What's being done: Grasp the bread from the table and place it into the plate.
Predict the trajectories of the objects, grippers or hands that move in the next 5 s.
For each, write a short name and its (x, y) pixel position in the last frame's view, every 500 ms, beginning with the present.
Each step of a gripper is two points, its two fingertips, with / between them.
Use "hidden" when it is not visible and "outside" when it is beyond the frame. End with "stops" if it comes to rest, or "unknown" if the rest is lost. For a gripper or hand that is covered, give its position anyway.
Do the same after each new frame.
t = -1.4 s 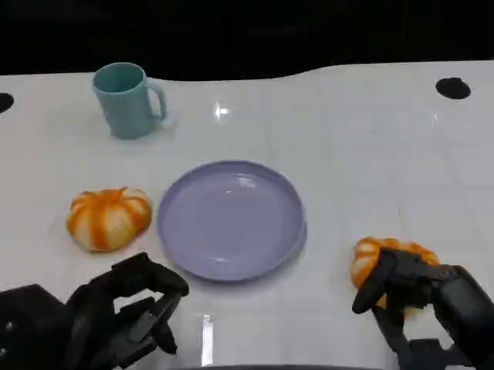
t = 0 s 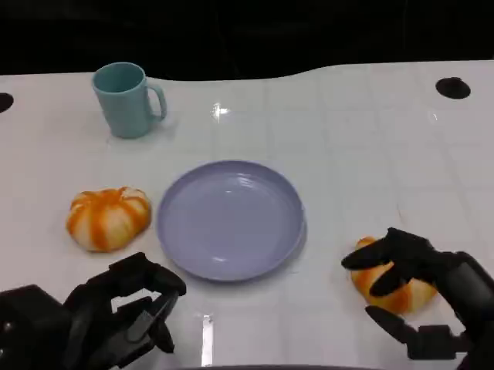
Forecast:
orange striped bread roll: (394, 275) (394, 275) (394, 275) (393, 275) (378, 250) (364, 225) (343, 206) (300, 212) (257, 218) (240, 224) (240, 230)
left gripper: (171, 351)/(184, 291) (170, 351)/(182, 291) (176, 349)/(188, 290) (180, 349)/(192, 290) (181, 348)/(193, 289) (182, 348)/(194, 288) (183, 348)/(196, 288) (185, 352)/(198, 291) (187, 357)/(200, 295) stops
right gripper: (367, 309)/(343, 264) (399, 324)/(360, 233) (411, 321)/(364, 237) (400, 313)/(364, 252) (378, 286)/(350, 234) (356, 260)/(336, 216) (330, 239)/(315, 201) (290, 243)/(268, 202) (251, 247)/(222, 203) (252, 255)/(220, 211) (280, 266)/(249, 224)

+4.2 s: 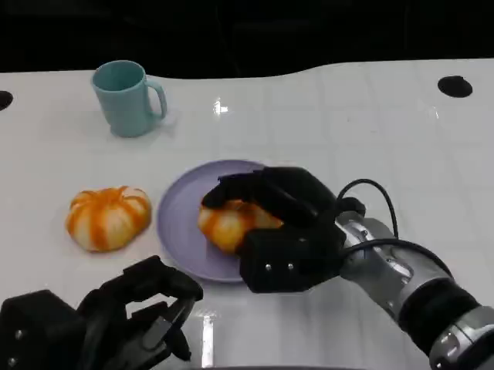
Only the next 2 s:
orange striped bread roll: (240, 220) (240, 227) (240, 233) (240, 237) (240, 237)
right gripper: (235, 249)/(203, 203) (263, 260)/(232, 216) (291, 270)/(261, 229) (323, 285)/(296, 255) (360, 310)/(342, 318)

